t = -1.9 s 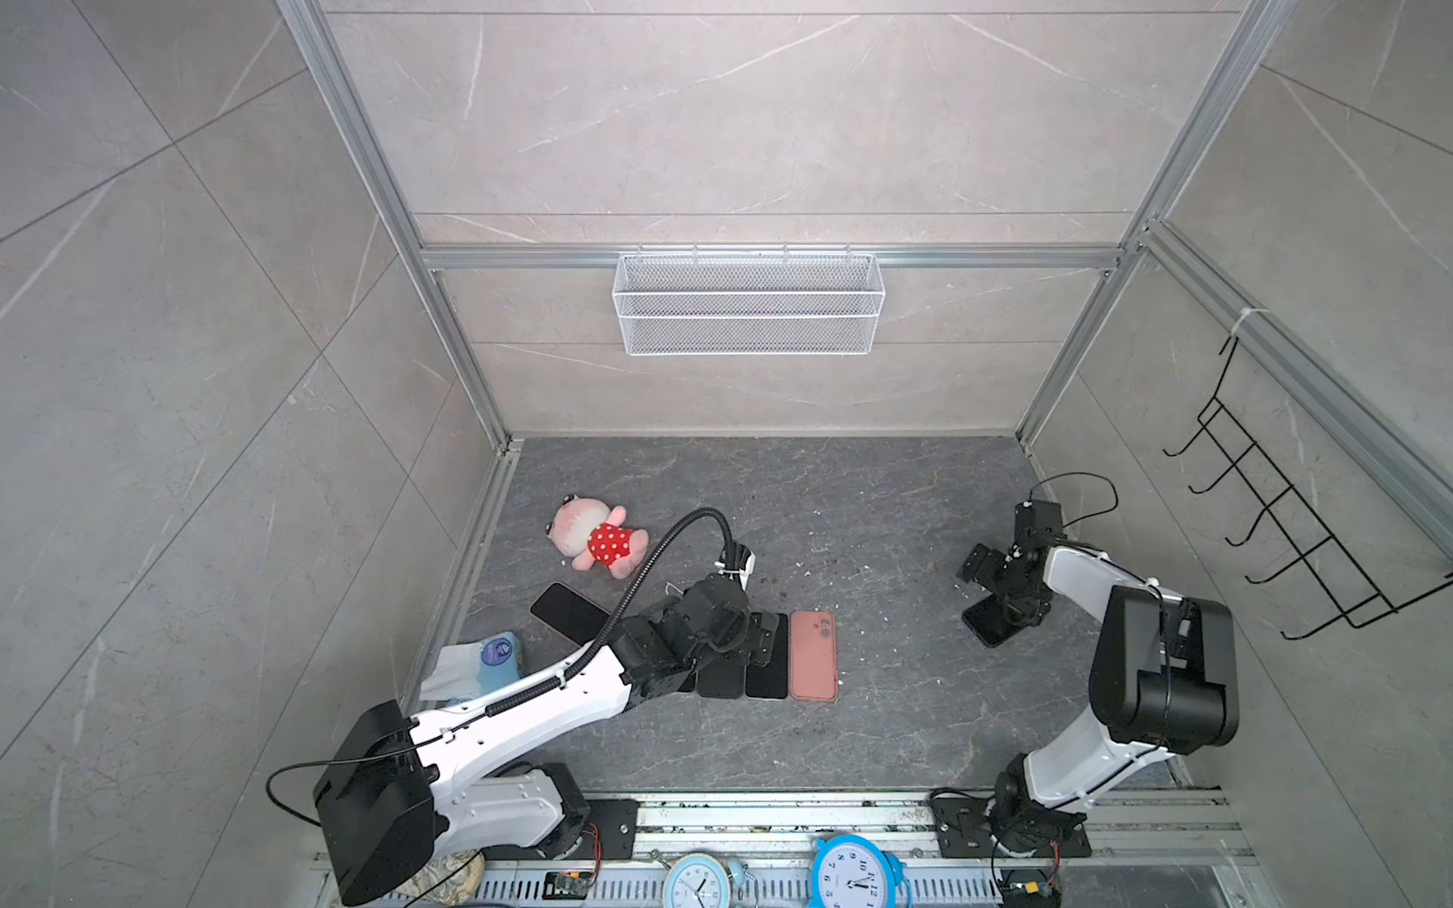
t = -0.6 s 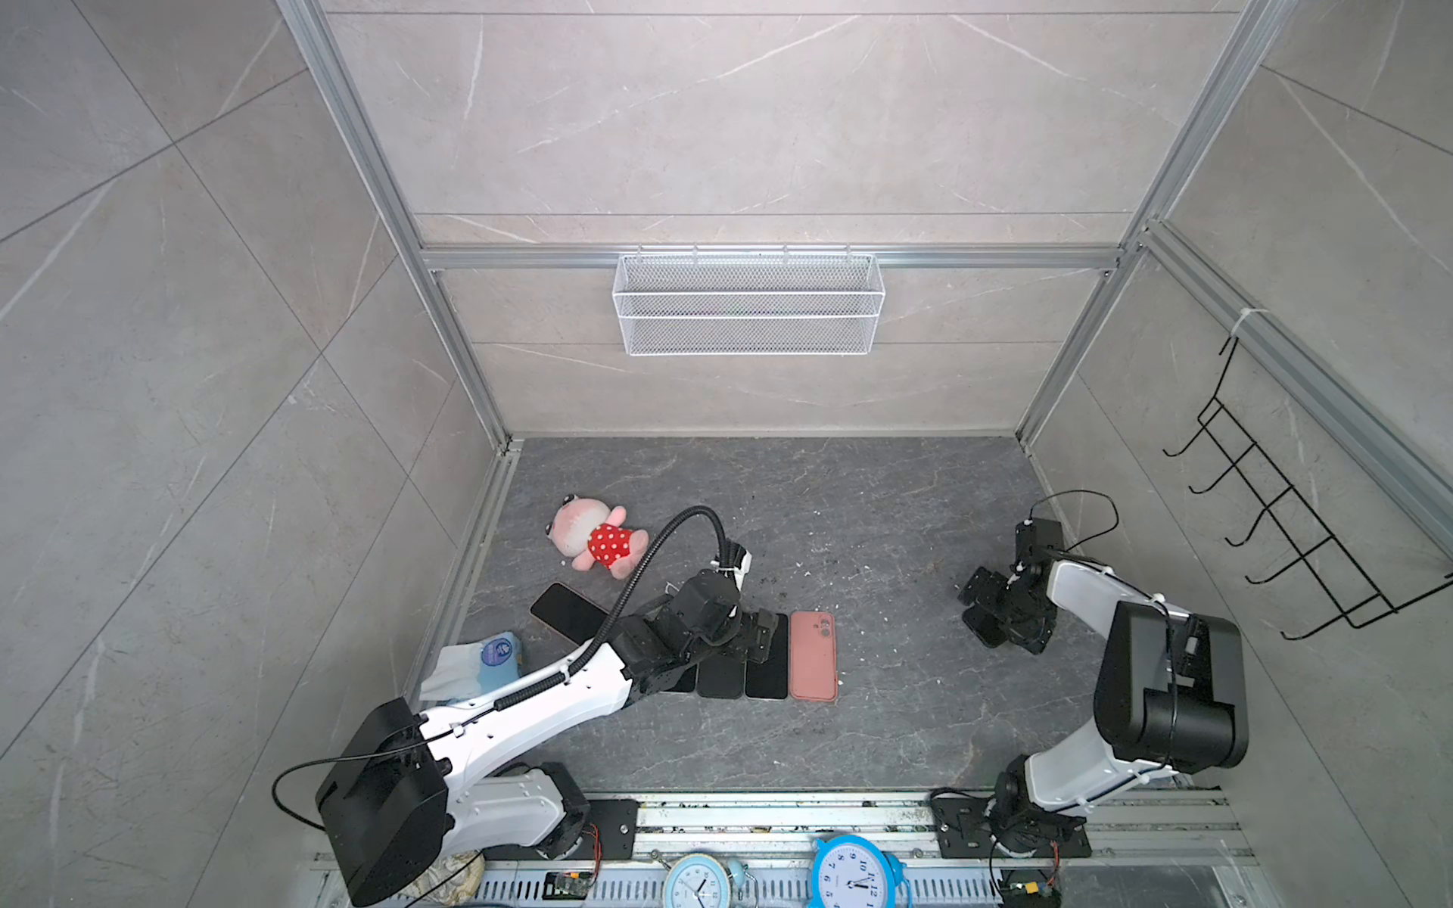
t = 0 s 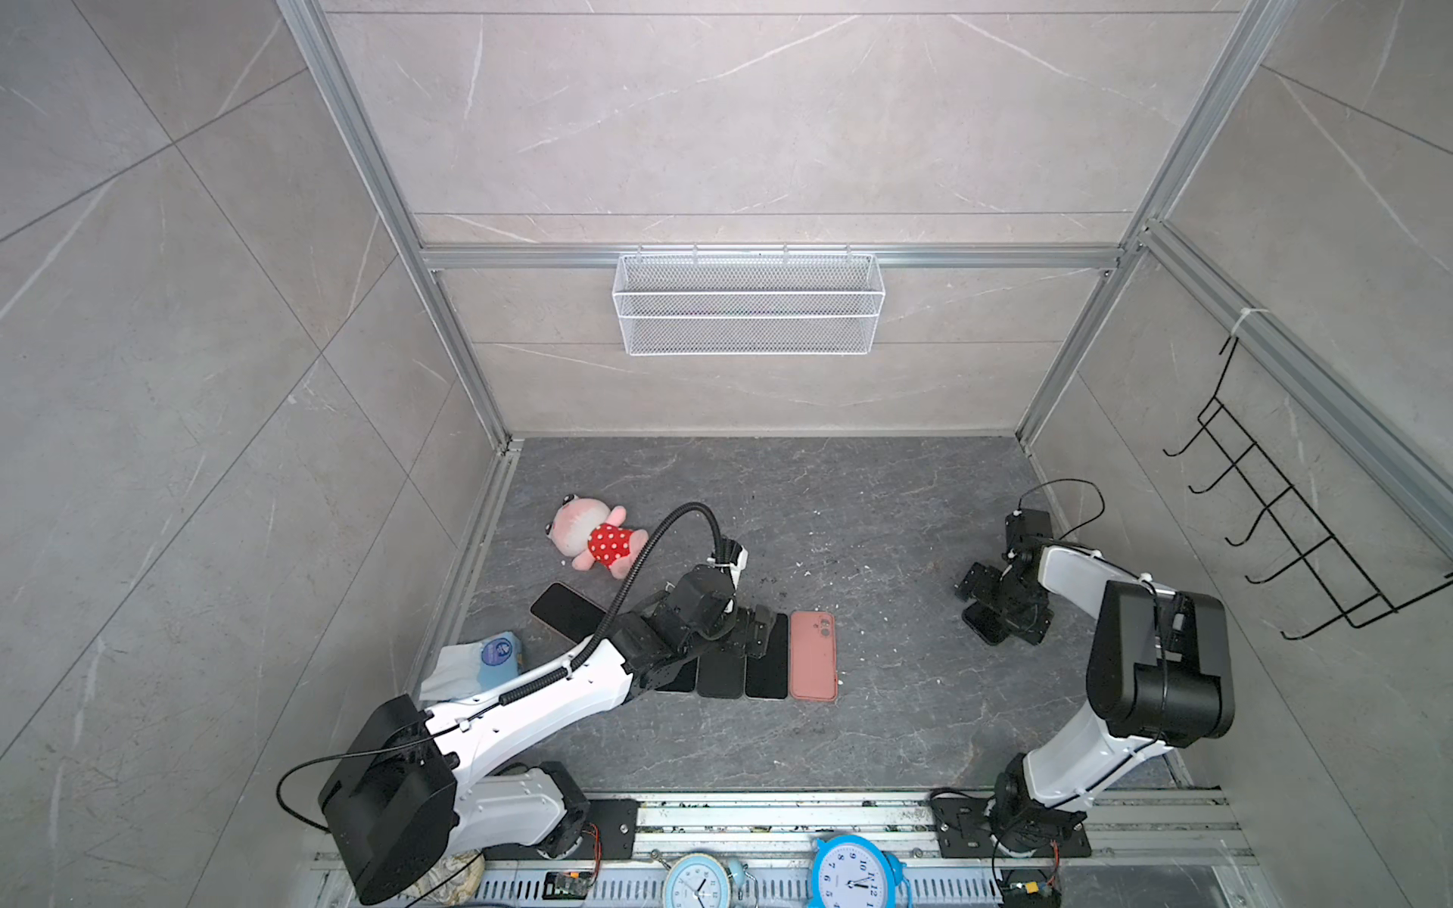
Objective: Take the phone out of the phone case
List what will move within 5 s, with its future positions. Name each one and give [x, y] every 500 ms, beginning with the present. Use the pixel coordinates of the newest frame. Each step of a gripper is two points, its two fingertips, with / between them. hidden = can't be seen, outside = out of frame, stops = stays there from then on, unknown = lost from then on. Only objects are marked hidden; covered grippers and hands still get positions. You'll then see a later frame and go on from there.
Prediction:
black smartphone: [997, 615] [990, 608] [982, 605] [954, 600] [896, 598] [846, 605] [827, 614] [815, 600] [779, 553] [776, 534] [776, 530]
black phone case: [997, 615] [990, 608] [982, 605] [954, 600] [896, 598] [846, 605] [827, 614] [815, 600] [779, 553] [776, 534] [776, 530]
robot's left gripper: [722, 603]/[773, 617] [722, 605]/[773, 619] [721, 605]/[771, 619] [732, 610]/[781, 621] [759, 604]/[798, 600] [784, 600]/[812, 588] [802, 595]/[811, 590] [806, 587]/[809, 585] [750, 538]/[752, 536] [741, 520]/[742, 518] [747, 521]/[747, 519]
robot's right gripper: [965, 602]/[1015, 633] [961, 602]/[1006, 626] [962, 601]/[1002, 622] [931, 609]/[973, 623] [884, 615]/[925, 618] [826, 636]/[863, 623] [815, 647]/[849, 631] [814, 643]/[848, 627] [830, 599]/[852, 599] [797, 592]/[804, 597] [791, 585]/[794, 588]

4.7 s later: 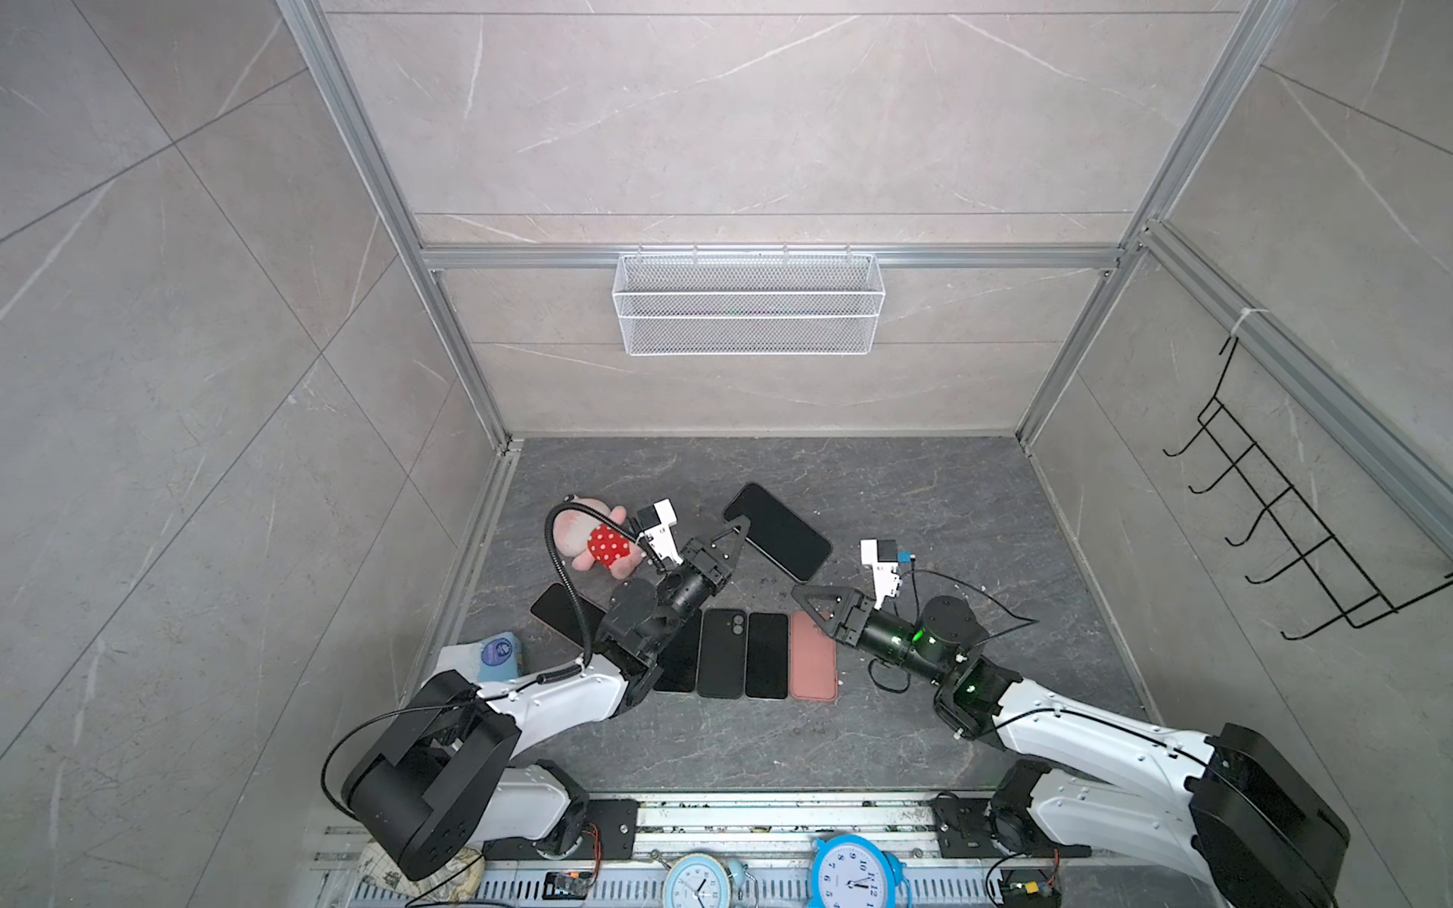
black smartphone: [776, 531] [776, 529] [776, 527] [770, 536] [772, 545] [747, 524] stops
black phone case: [776, 531] [776, 529] [776, 527] [770, 536] [772, 545] [747, 524] stops
robot's left gripper: [745, 521]/[746, 519] [748, 522]/[748, 520] [746, 519]/[746, 517] [740, 529]/[740, 526] [740, 533]/[741, 530] [714, 508]/[715, 506] [728, 501]/[729, 500] stops
robot's right gripper: [793, 590]/[798, 595] [791, 584]/[793, 586] [789, 580]/[790, 581] [782, 592]/[784, 590] [788, 602]/[798, 594] [805, 618]/[829, 598] [784, 583]/[795, 578] [781, 569]/[785, 567] stops

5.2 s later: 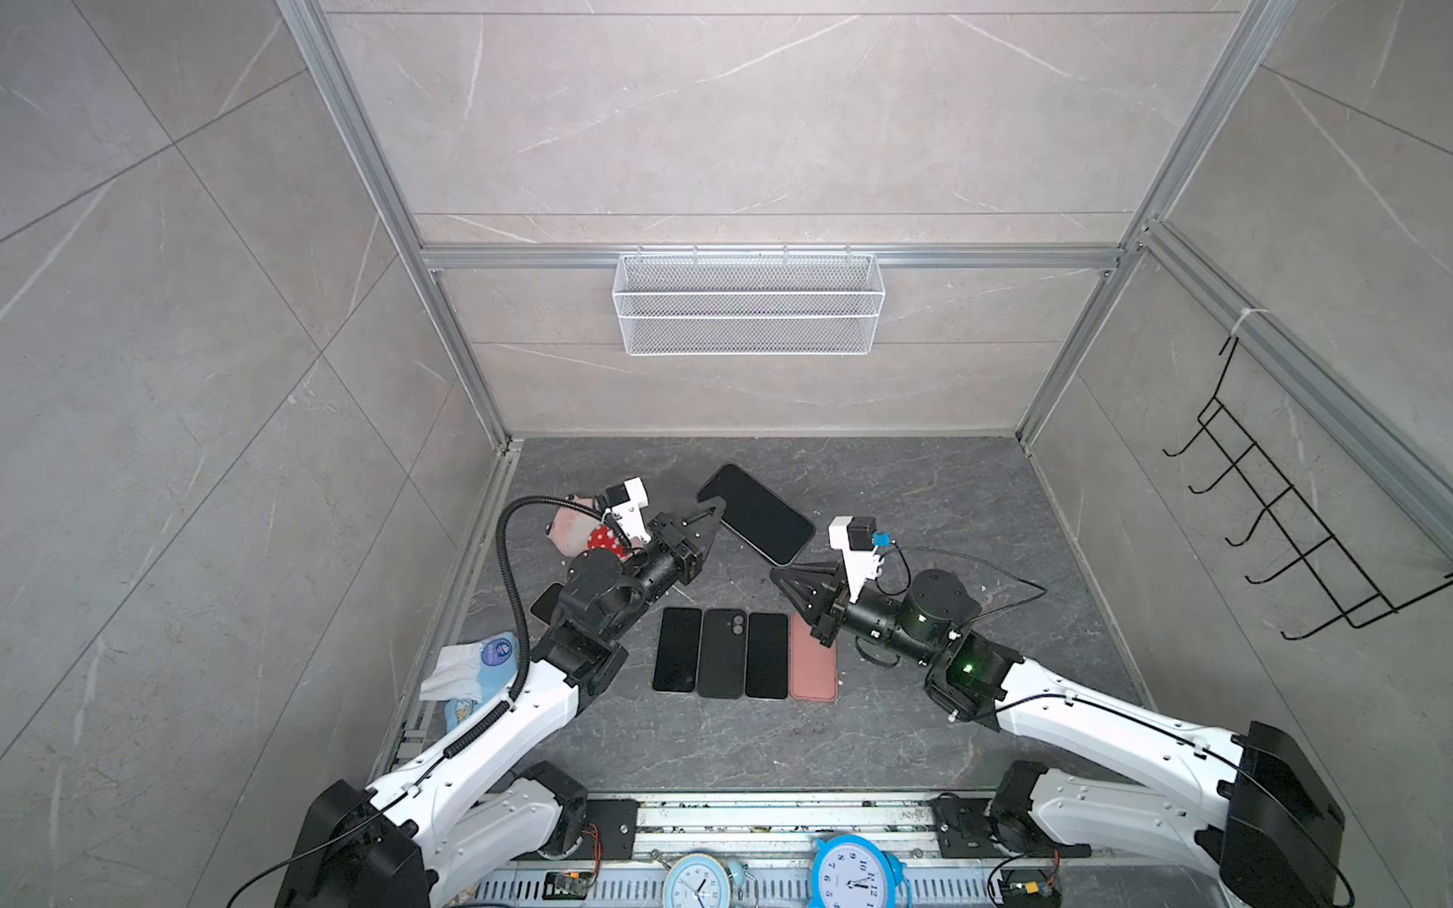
black smartphone: [756, 515] [756, 526] [756, 550] [756, 569] [756, 572] [756, 572] [756, 572] [759, 571] [765, 565] stops
black phone case: [756, 515] [756, 526] [756, 550] [756, 569] [756, 572] [756, 572] [756, 572] [759, 571] [765, 565] stops
robot's left gripper: [726, 506]/[726, 503] [727, 513]/[728, 510] [741, 512]/[742, 513] [742, 534]/[743, 536] [743, 539]/[744, 541] [744, 538]/[744, 541] [747, 540]/[747, 544] [752, 535]/[752, 538] [767, 521]/[768, 523] [766, 518]/[767, 518] [746, 509]/[747, 508]
robot's right gripper: [773, 572]/[776, 568] [800, 585]/[818, 567] [797, 616]/[813, 585] [785, 644]/[793, 618] [779, 638]/[785, 616] [774, 632]/[778, 619] [773, 633]/[775, 625] [771, 633]/[772, 625] [766, 629]/[766, 622] [776, 623]/[779, 611] [787, 610]/[798, 593]

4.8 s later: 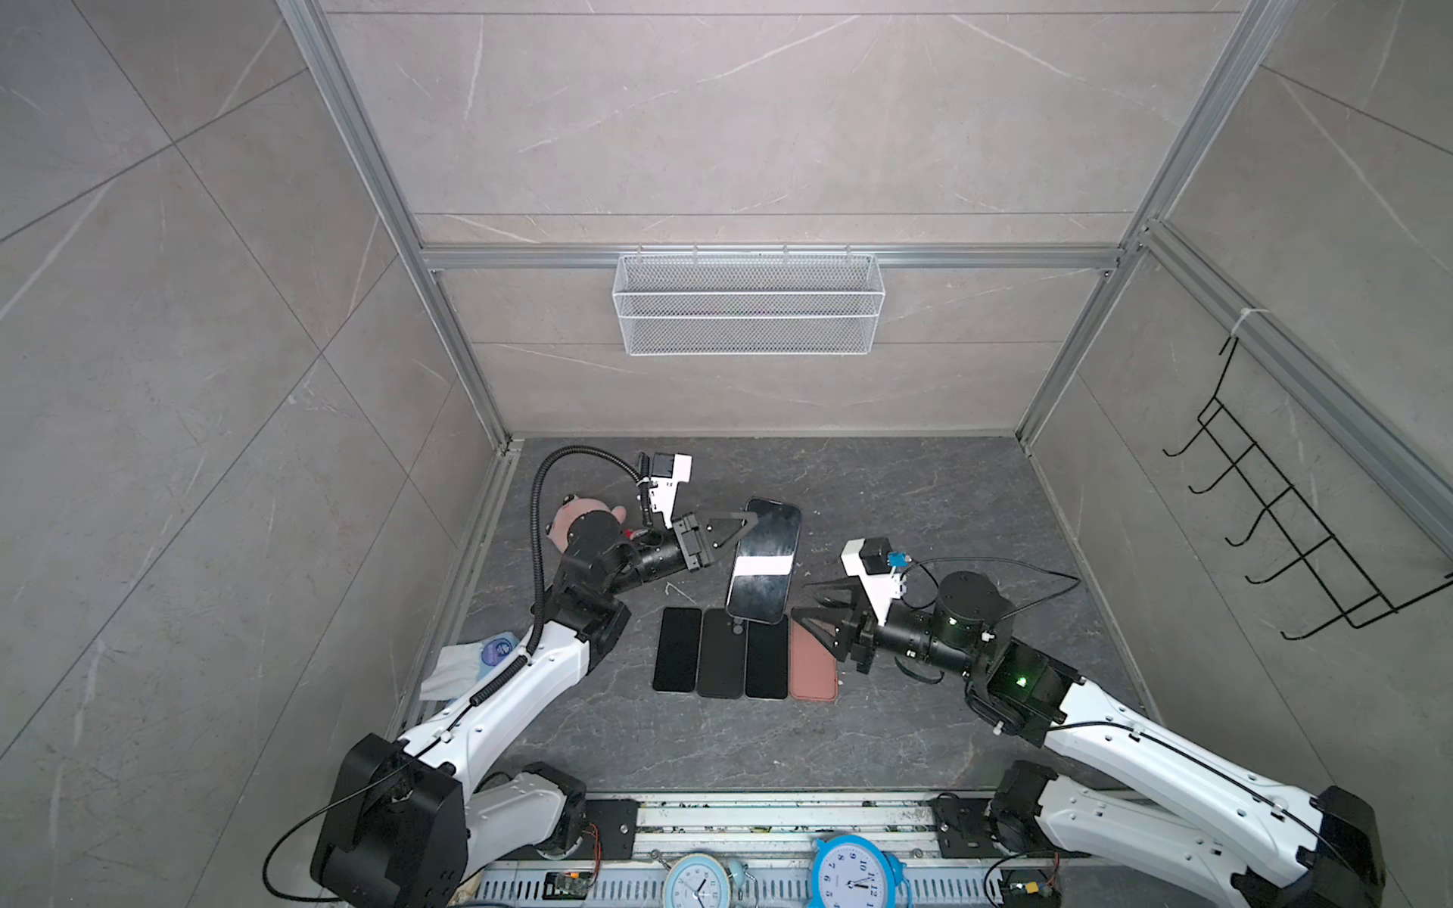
black smartphone: [763, 561] [756, 544] [751, 533] [751, 531] [760, 539] [774, 560] [789, 580] [797, 596] [801, 609] [807, 621] [826, 627]
black phone case: [763, 561] [756, 544] [751, 533] [751, 531] [760, 539] [774, 560] [789, 580] [797, 596] [801, 609] [807, 621] [826, 627]
robot's left gripper: [754, 517]/[756, 517] [734, 495]/[734, 494] [730, 495]/[729, 493] [728, 493]/[727, 491] [739, 505]/[739, 504] [741, 518]/[742, 513] [739, 560]/[758, 546] [778, 596]/[812, 607] [789, 604]/[821, 631] [795, 606]/[814, 624] [812, 624]/[815, 628]
robot's right gripper: [792, 612]/[803, 590] [780, 606]/[787, 593] [772, 600]/[779, 590] [771, 589]/[777, 582] [777, 573]/[780, 570] [779, 582]/[780, 582] [797, 599]/[799, 600] [813, 603]/[814, 603] [814, 606]/[815, 607] [816, 619]/[817, 620] [823, 628]/[824, 629]

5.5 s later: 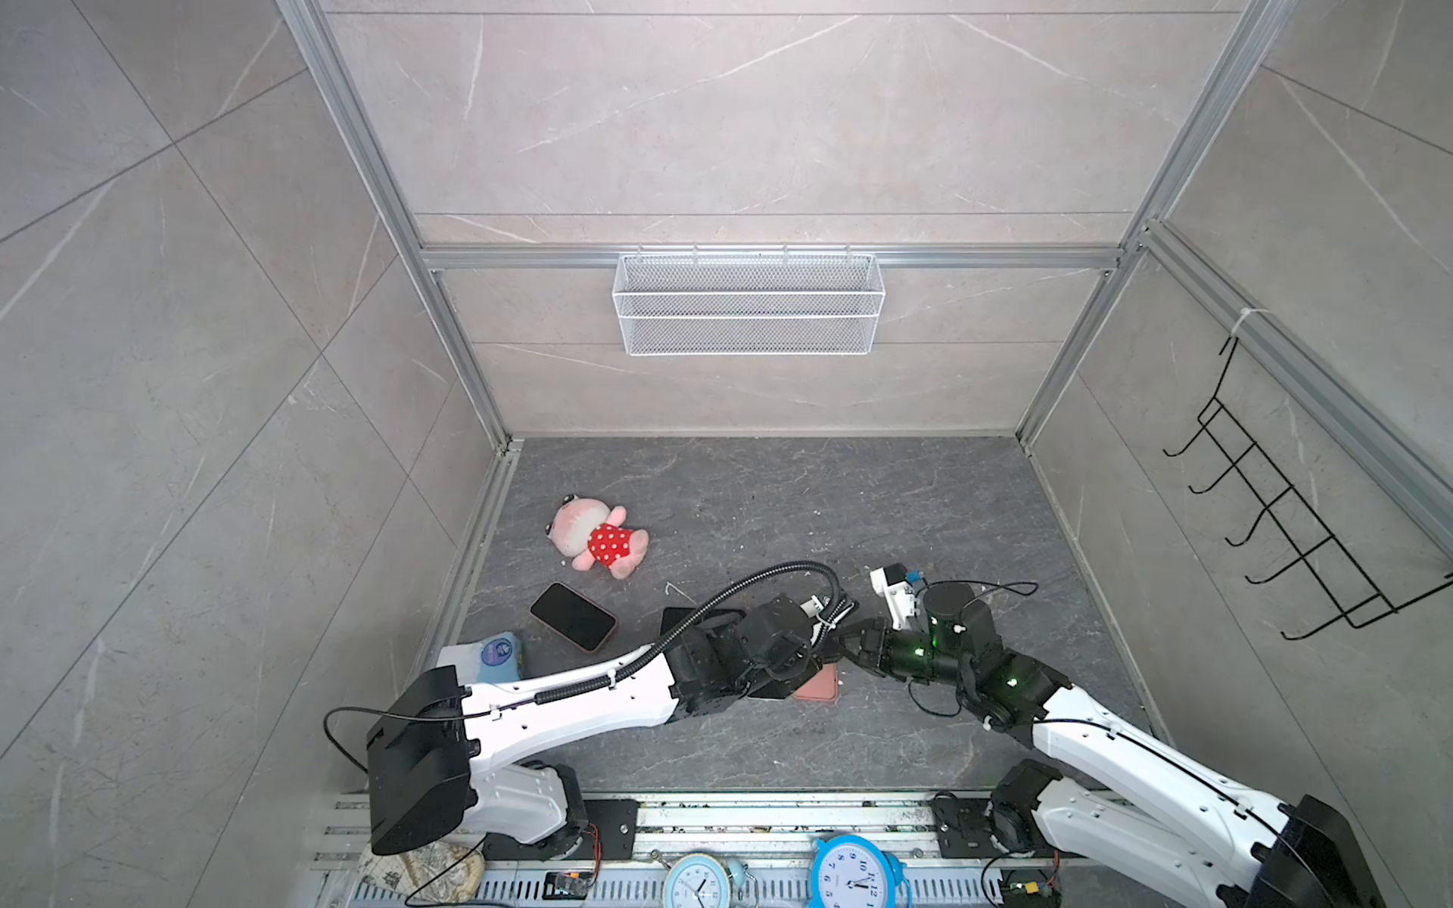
black smartphone: [826, 645] hidden hidden hidden [879, 661] [871, 656] [868, 654] [865, 652] [863, 651] [859, 650] [841, 645]
black phone case: [831, 642] [889, 614] [946, 586] [969, 578] [963, 587] [936, 602] [927, 616] [918, 630] [909, 645] [902, 650] [885, 646]
robot's left gripper: [814, 631]/[817, 636] [814, 628]/[817, 633] [843, 631]/[846, 636] [890, 652]/[892, 657] [892, 665]/[892, 670] [881, 679]/[880, 692] [873, 669]/[875, 703] [832, 671]/[852, 716] [764, 645]/[801, 684] [713, 612]/[759, 641] [667, 601]/[718, 617]
robot's right gripper: [828, 638]/[829, 639] [856, 646]/[858, 647] [943, 615]/[946, 616] [975, 608]/[978, 609] [971, 610]/[973, 611] [945, 624]/[946, 625] [941, 635]/[943, 636] [935, 650]/[937, 651] [923, 672]/[925, 672] [913, 671]/[915, 671] [892, 670]/[894, 670]

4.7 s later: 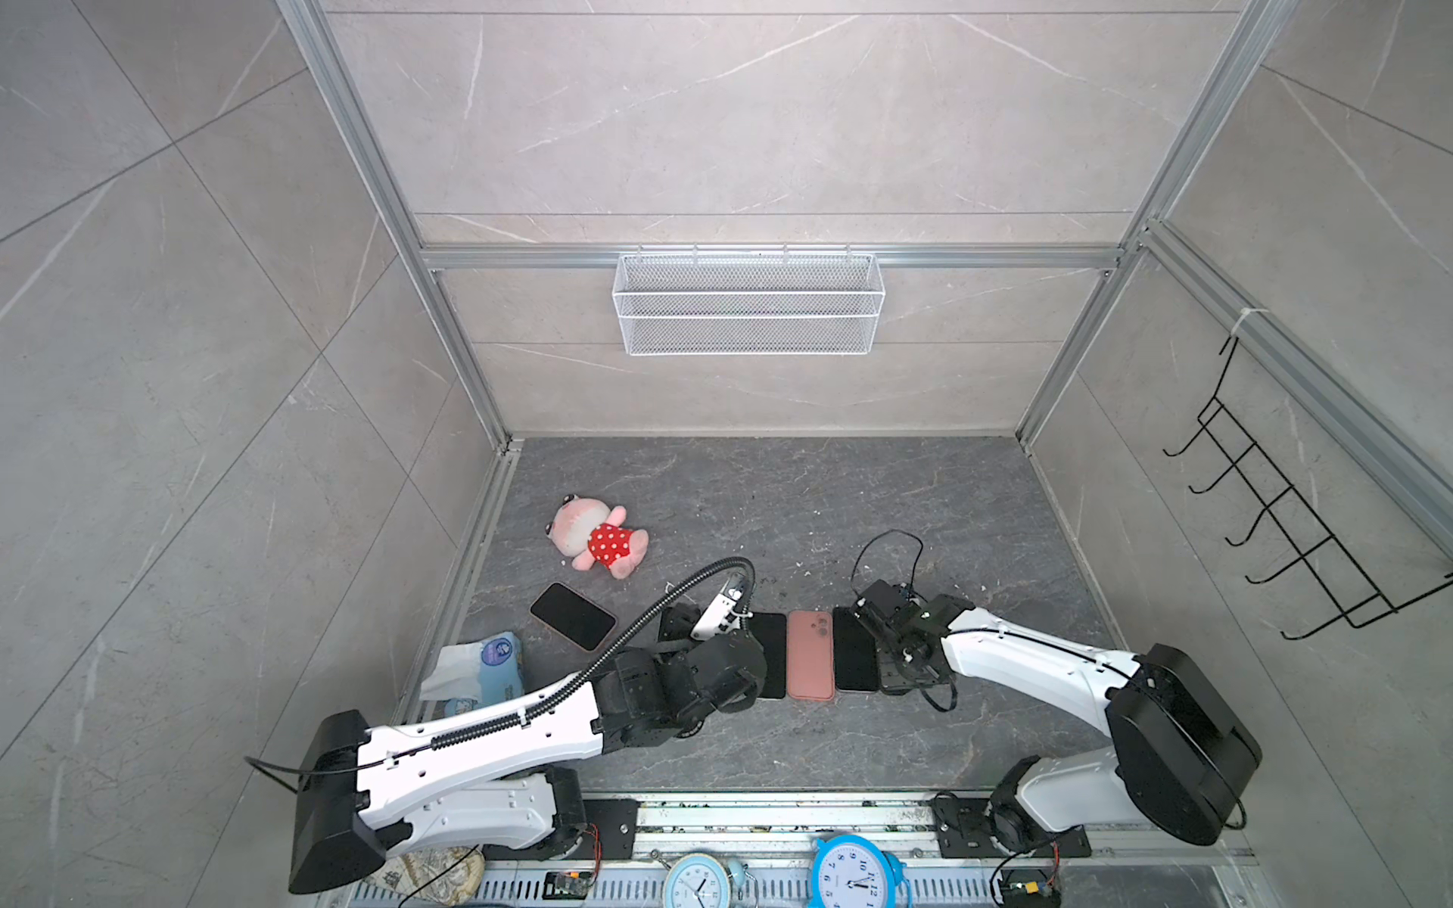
black smartphone: [856, 649] [831, 642] [822, 640] stops
black phone case: [899, 649] [876, 645] [866, 642] stops
black smartphone: [674, 647] [643, 640] stops
dark grey phone case: [720, 651] [692, 649] stops
black smartphone: [765, 654] [738, 651] stops
pink phone case: [810, 654] [783, 649] [776, 648] stops
robot's left gripper: [696, 609]/[744, 633] [653, 601]/[708, 614] [617, 600]/[674, 602] [583, 612]/[643, 600] [566, 645]/[614, 609] [571, 656]/[612, 614] [565, 642]/[604, 601] [557, 641]/[593, 604] [557, 638]/[586, 605] [561, 636]/[585, 600] [586, 625]/[606, 589]
robot's right gripper: [909, 671]/[912, 671] [883, 668]/[885, 668] [864, 661]/[882, 659] [855, 654]/[903, 651] [816, 633]/[871, 619] [756, 642]/[803, 612] [737, 651]/[782, 617] [719, 658]/[763, 624] [687, 662]/[729, 628] [637, 656]/[679, 631] [600, 644]/[635, 628]

